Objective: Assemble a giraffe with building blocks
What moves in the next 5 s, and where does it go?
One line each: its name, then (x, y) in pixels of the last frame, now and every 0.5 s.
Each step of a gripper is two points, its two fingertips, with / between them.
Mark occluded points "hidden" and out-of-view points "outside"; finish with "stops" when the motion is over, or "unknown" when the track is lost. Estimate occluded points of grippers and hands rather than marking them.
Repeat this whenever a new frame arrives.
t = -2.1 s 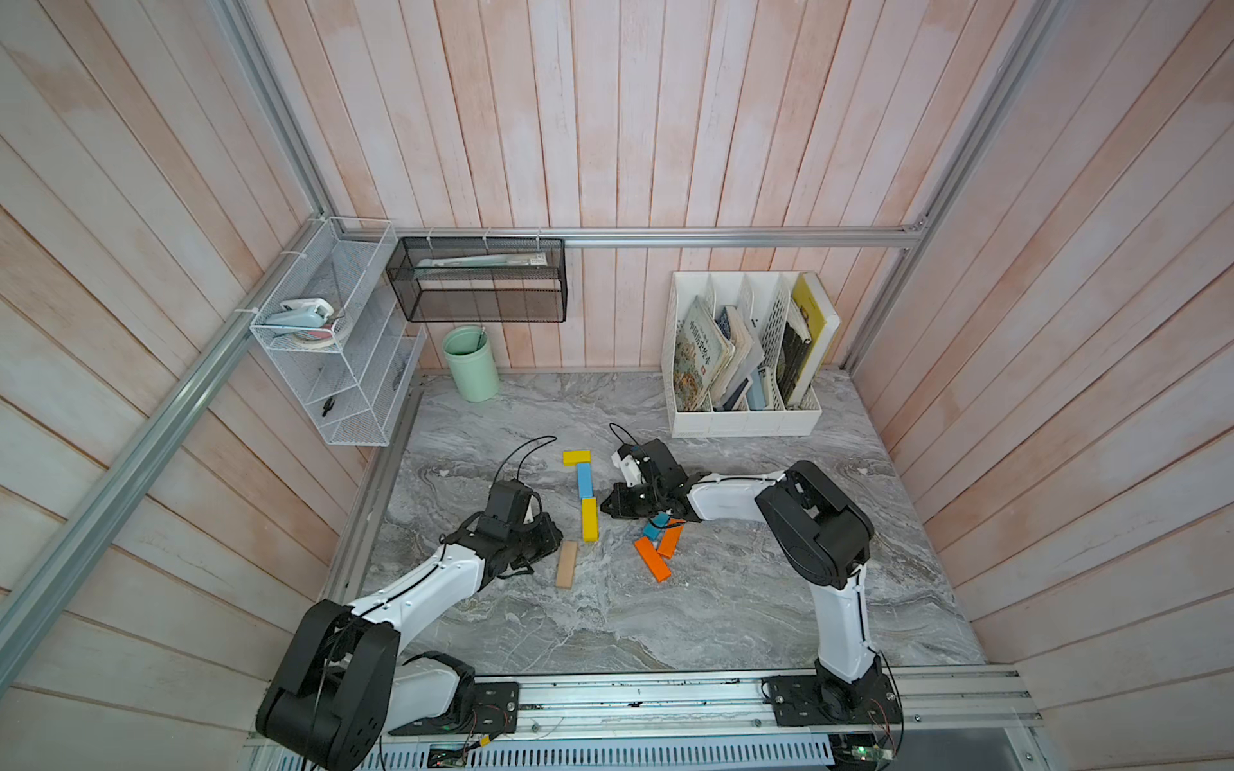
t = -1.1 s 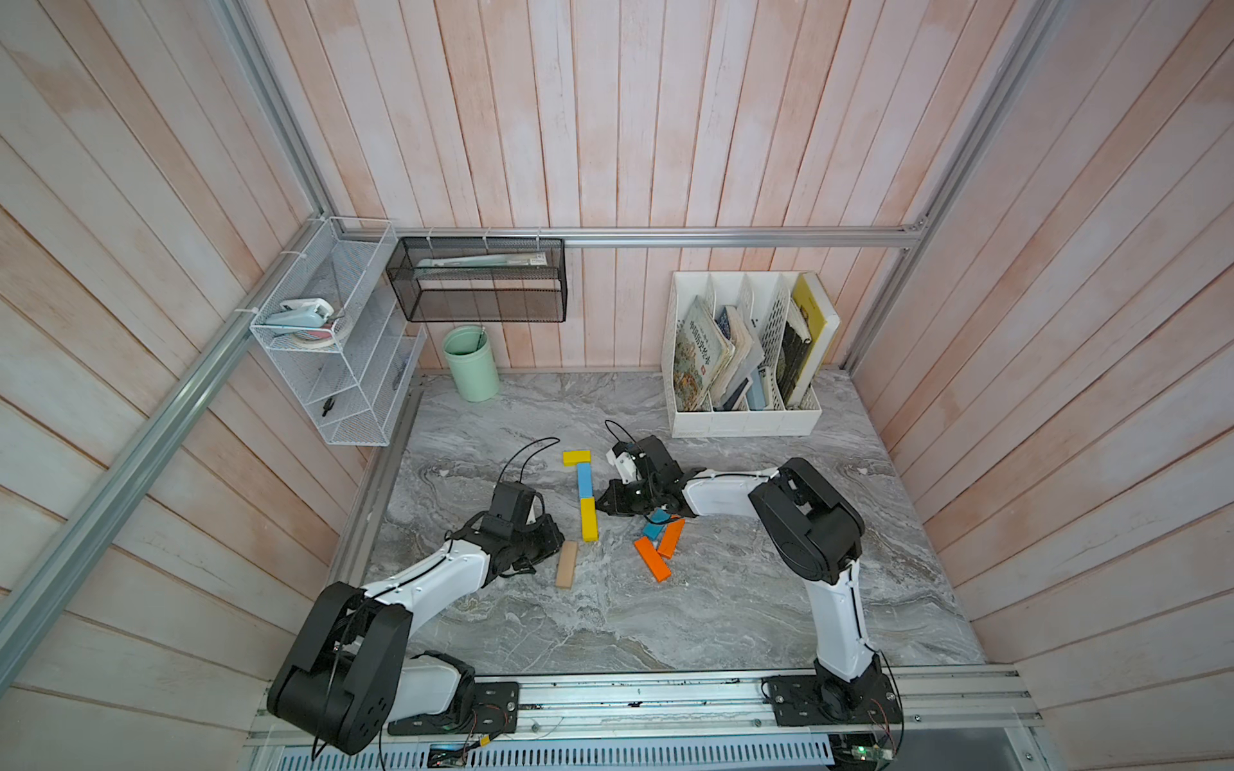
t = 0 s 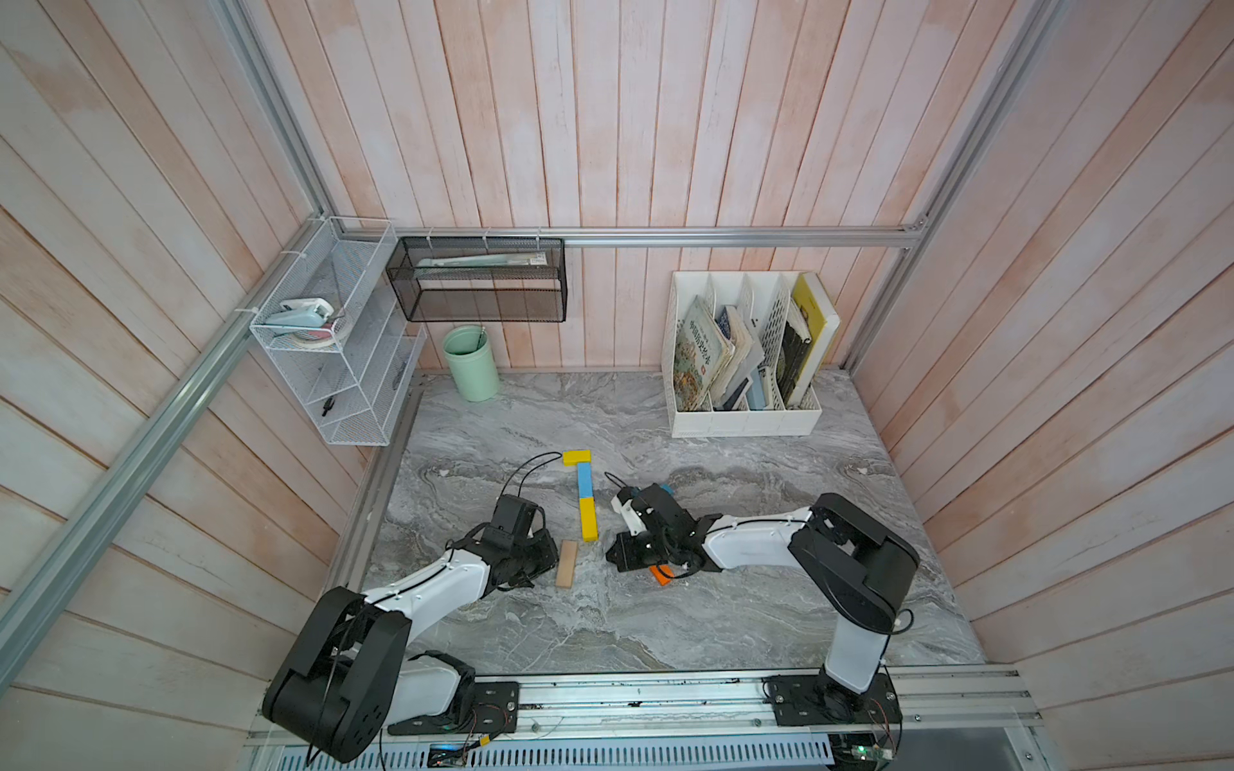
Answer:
tan wooden block: (567, 565) (568, 565) (572, 565) (580, 568) (584, 568) (586, 568) stops
robot's left gripper: (551, 558)/(557, 555) (555, 562)/(561, 559) (557, 563)/(563, 560) (565, 568)/(571, 565) (571, 567)/(577, 564) stops
robot's right gripper: (607, 557)/(607, 557) (586, 565)/(586, 565) (581, 563)/(582, 563) (588, 565)/(589, 565) (594, 565)/(594, 565) stops

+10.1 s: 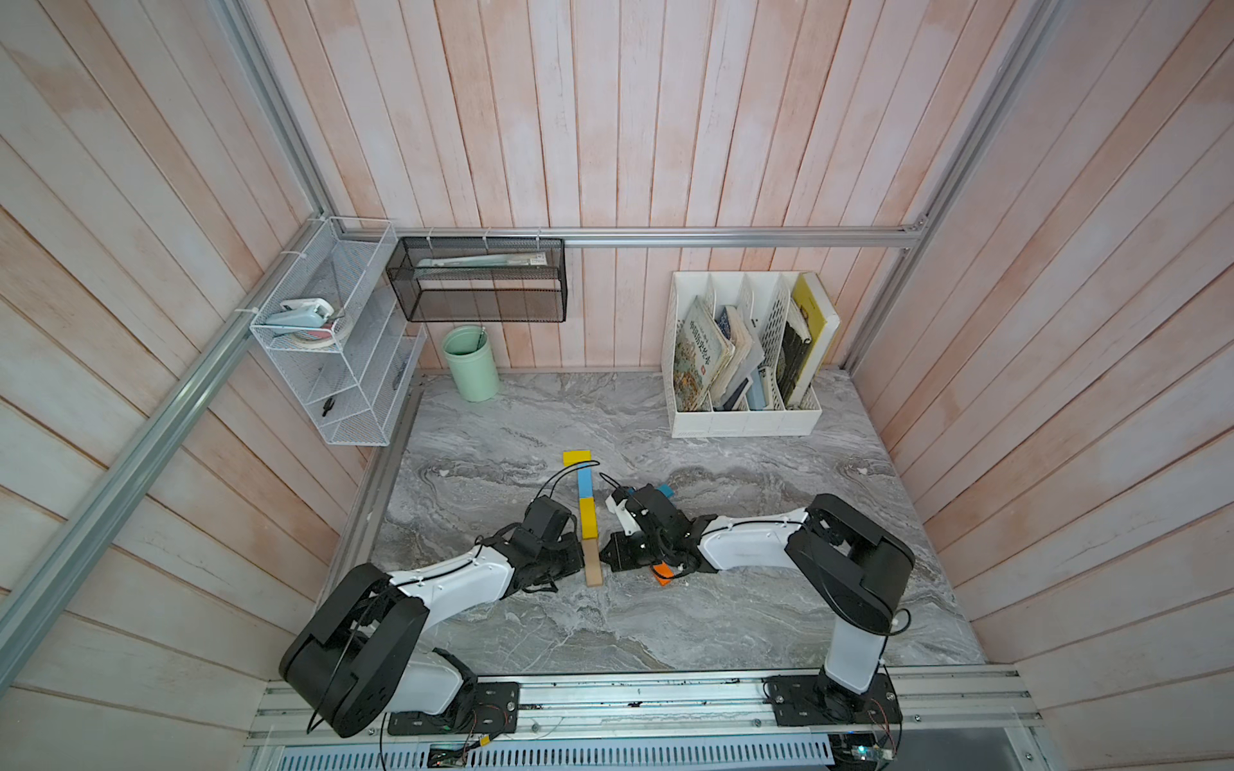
robot's left gripper: (575, 560)/(581, 557) (563, 559)/(570, 556) (540, 557)/(547, 553) (542, 555)/(548, 551) (540, 554)/(547, 550) (540, 554)/(547, 550) (541, 555)/(547, 552) (542, 556)/(549, 552) (546, 559)/(558, 551) stops
robot's right gripper: (601, 557)/(601, 557) (612, 541)/(613, 541) (619, 613)/(619, 613) (595, 604)/(595, 604) (593, 597)/(593, 597) (593, 594)/(593, 594) (594, 587)/(594, 587) (598, 595)/(598, 595) (656, 535)/(677, 531) (656, 514)/(680, 512) (641, 494)/(664, 492)

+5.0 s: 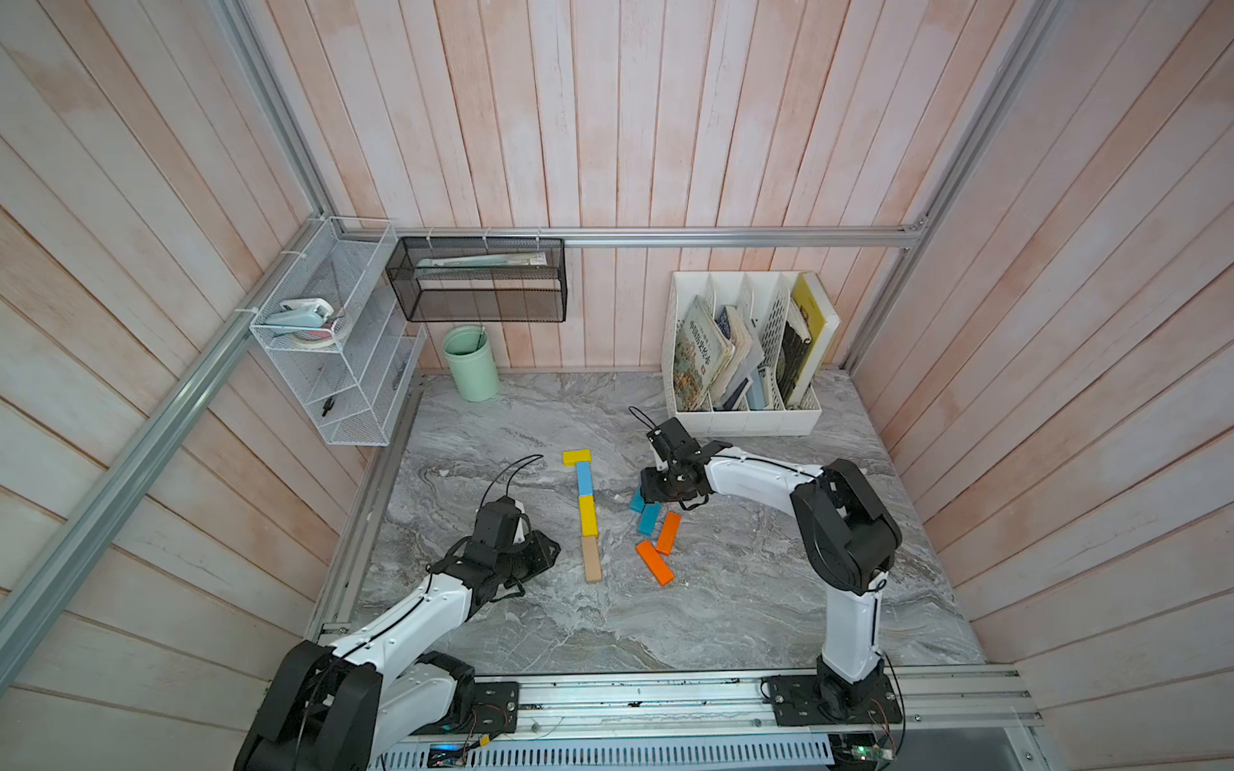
teal block: (646, 495) (646, 503) hidden (652, 488) (640, 537) (639, 561) (640, 578) (637, 580) (644, 567) (629, 582) (644, 547)
teal block: (650, 517) (650, 517) (654, 526) (671, 538) hidden hidden hidden hidden (667, 524) (667, 524) hidden
orange block: (669, 532) (669, 532) (669, 532) (684, 551) (684, 551) hidden hidden hidden hidden hidden (696, 542)
robot's right gripper: (641, 493)/(663, 491) (633, 488)/(654, 486) (633, 501)/(643, 498) (654, 500)/(665, 493) (647, 547)/(648, 531) (645, 586)/(643, 572) (648, 588)/(647, 574) (643, 598)/(642, 585) (650, 577)/(651, 564) (637, 592)/(637, 579) (650, 555)/(653, 543)

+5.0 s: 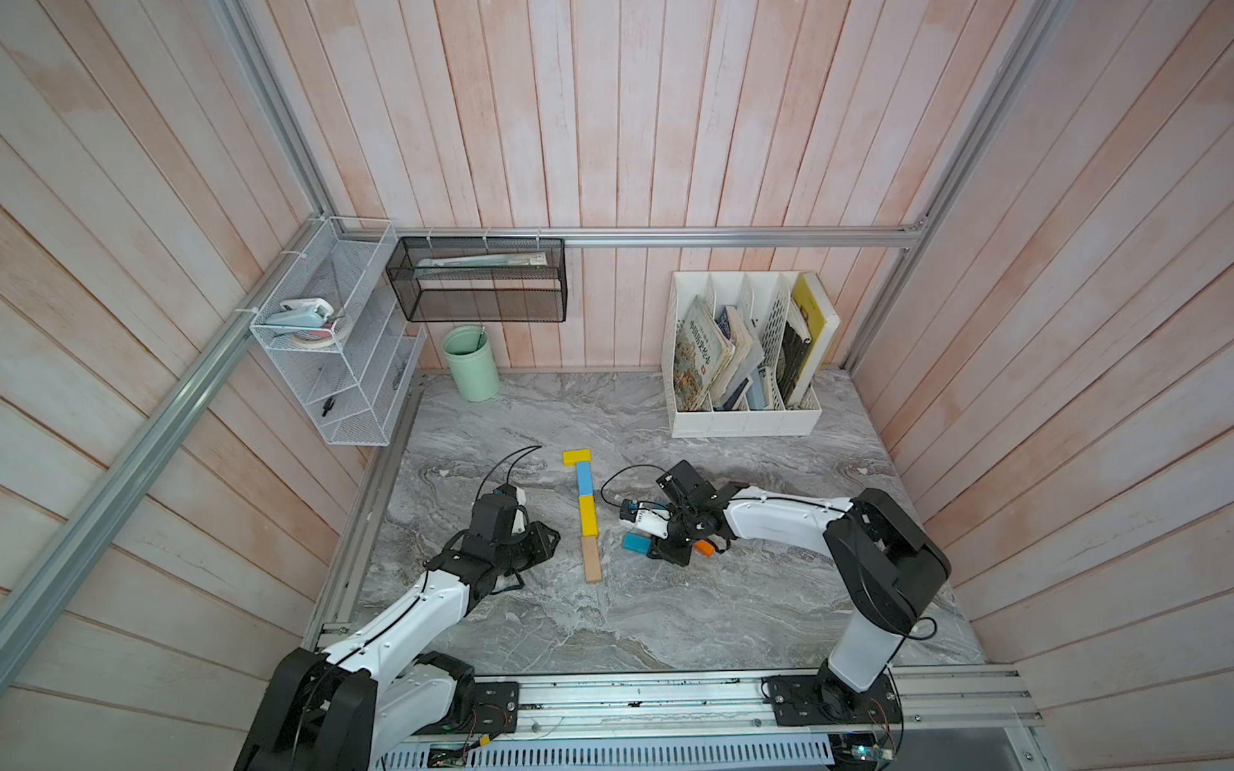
teal block: (644, 547) (638, 559) (632, 570) stops
robot's right gripper: (650, 555)/(653, 543) (648, 557)/(649, 544) (646, 582)/(645, 568) (634, 583)/(632, 569) (634, 583)/(632, 569) (633, 591)/(628, 545) (646, 568)/(656, 519) (680, 512)/(703, 500) (671, 505)/(692, 493) (689, 536)/(709, 525) (698, 544)/(708, 538)

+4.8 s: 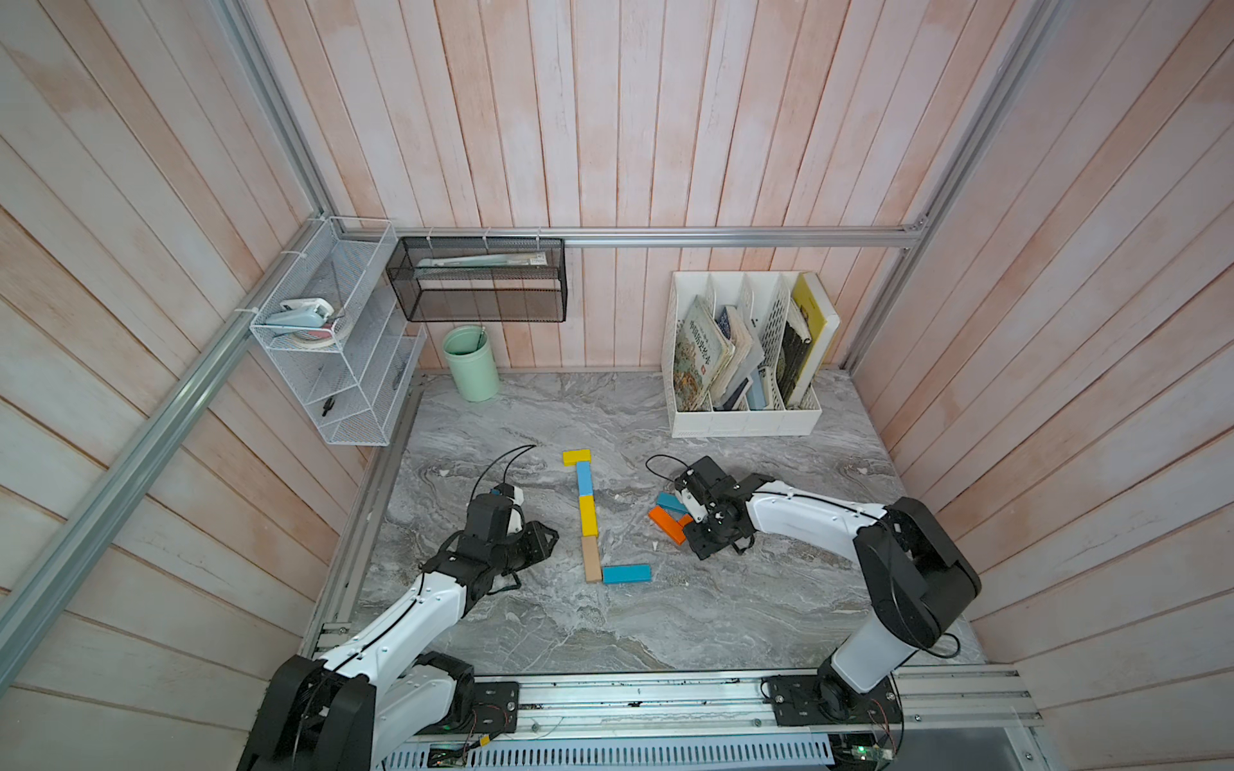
orange block: (698, 536) (700, 530) (661, 544) (680, 575) stops
robot's right gripper: (693, 548)/(712, 537) (700, 540)/(709, 536) (669, 551)/(673, 538) (692, 587)/(688, 573) (687, 584)/(684, 572) (684, 577)/(681, 565) (685, 579)/(680, 561) (681, 574)/(676, 524) (661, 439)/(701, 415) (666, 446)/(700, 448) (668, 461)/(697, 477)

